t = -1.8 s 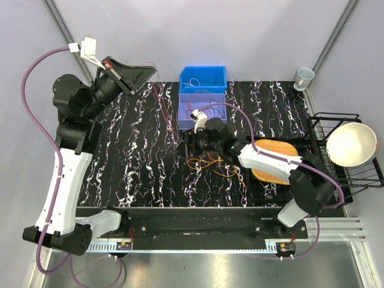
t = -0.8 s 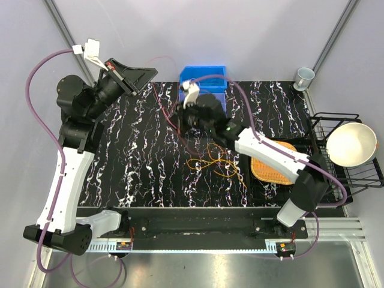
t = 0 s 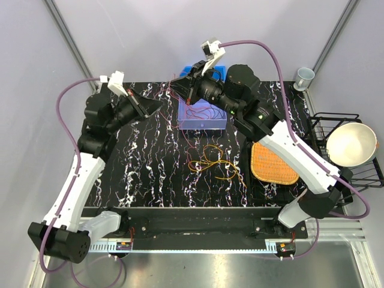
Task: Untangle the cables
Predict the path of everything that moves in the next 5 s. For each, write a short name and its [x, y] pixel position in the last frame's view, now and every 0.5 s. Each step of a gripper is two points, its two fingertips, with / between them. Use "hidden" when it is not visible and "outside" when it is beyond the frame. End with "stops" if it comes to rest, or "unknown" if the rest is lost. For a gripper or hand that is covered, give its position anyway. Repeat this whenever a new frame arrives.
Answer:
thin red cable: [178, 118] [181, 105] [200, 69] [201, 86] [199, 106] [199, 110] stops
orange cable: [214, 164] [214, 164] [214, 164] [214, 164] [214, 164] [214, 164] [214, 164] [214, 164] [214, 164] [215, 163] [223, 129]
robot's left gripper: [163, 102]/[163, 102] [181, 88]/[181, 88] [192, 63]/[192, 63] [194, 77]/[194, 77] [189, 100]/[193, 98] [176, 99]/[189, 94] [170, 111]/[185, 107] [178, 139]/[193, 138] [198, 156]/[209, 156] [206, 157]/[210, 156] [208, 110]/[208, 110]
robot's right gripper: [168, 82]/[168, 82] [172, 59]/[172, 59] [191, 36]/[191, 36] [197, 65]/[197, 65] [200, 87]/[200, 87] [198, 88]/[207, 89] [204, 101]/[214, 103] [220, 118]/[229, 122] [225, 134]/[234, 138] [229, 140]/[238, 144] [234, 135]/[243, 139]

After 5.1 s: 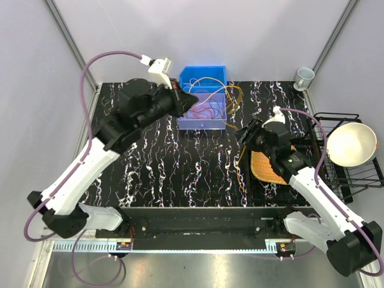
orange cable: [227, 113] [219, 134] [212, 151] [215, 154] [217, 154] [213, 147] [208, 141] [201, 149] [200, 156] stops
robot's left gripper: [200, 100]/[200, 100] [197, 134]/[197, 134] [201, 139]/[201, 139] [205, 144]/[205, 144] [205, 146]/[205, 146] [186, 142]/[196, 145] [180, 149]/[190, 153] [171, 136]/[181, 144] [175, 141]/[184, 153] [193, 147]/[199, 158] [203, 151]/[207, 159]
robot's right gripper: [235, 133]/[244, 137] [233, 132]/[243, 132] [219, 142]/[228, 142] [215, 138]/[220, 137] [219, 135]/[219, 135] [221, 124]/[221, 124] [220, 114]/[220, 114] [208, 122]/[208, 122] stops

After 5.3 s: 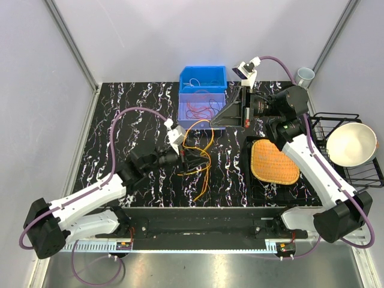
orange cable: [200, 157] [200, 143] [186, 115] [186, 97] [188, 83] [197, 95] [203, 97] [203, 101] [202, 102] [203, 105] [205, 109]
robot's left gripper: [209, 158]/[210, 158] [199, 130]/[199, 130] [181, 81]/[181, 81] [177, 49]/[177, 49] [186, 32]/[186, 32] [198, 42]/[198, 42] [204, 60]/[204, 60] [203, 71]/[203, 71] [194, 78]/[194, 78] [185, 80]/[185, 80] [196, 103]/[196, 103]
robot's right gripper: [209, 123]/[209, 123] [216, 114]/[214, 112] [232, 115]/[247, 121] [233, 137]/[246, 143] [232, 144]/[245, 150] [233, 146]/[245, 151] [235, 148]/[248, 153] [234, 150]/[247, 155] [233, 151]/[245, 156] [231, 151]/[243, 156] [230, 151]/[242, 157]

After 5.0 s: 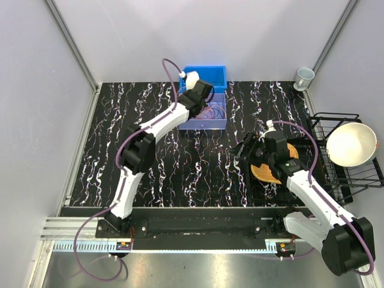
robot's left gripper: [196, 103]/[196, 103] [200, 113]/[200, 113] [207, 109]/[207, 109] [203, 113]/[203, 113] [186, 110]/[199, 109] [171, 108]/[190, 107] [140, 138]/[159, 136] [108, 153]/[127, 145] [106, 153]/[124, 144] [110, 142]/[129, 137] [111, 139]/[131, 135]
robot's right gripper: [230, 151]/[242, 157] [230, 151]/[241, 157] [230, 152]/[241, 157] [229, 152]/[240, 157] [229, 152]/[240, 158] [228, 152]/[240, 158] [225, 151]/[237, 157] [217, 150]/[229, 154] [215, 152]/[227, 155] [213, 154]/[226, 157] [212, 155]/[225, 158]

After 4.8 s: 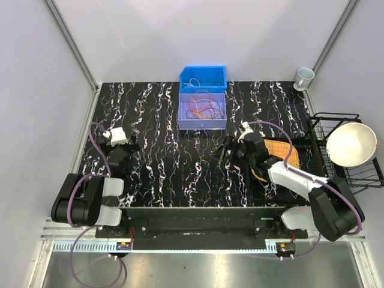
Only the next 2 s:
black drain tray: [284, 170] [284, 170] [284, 170] [285, 170] [286, 163]
robot's right gripper: [212, 155]/[225, 158] [219, 142]/[234, 143] [250, 135]/[270, 137] [265, 138]/[284, 141] [271, 130]/[289, 135]

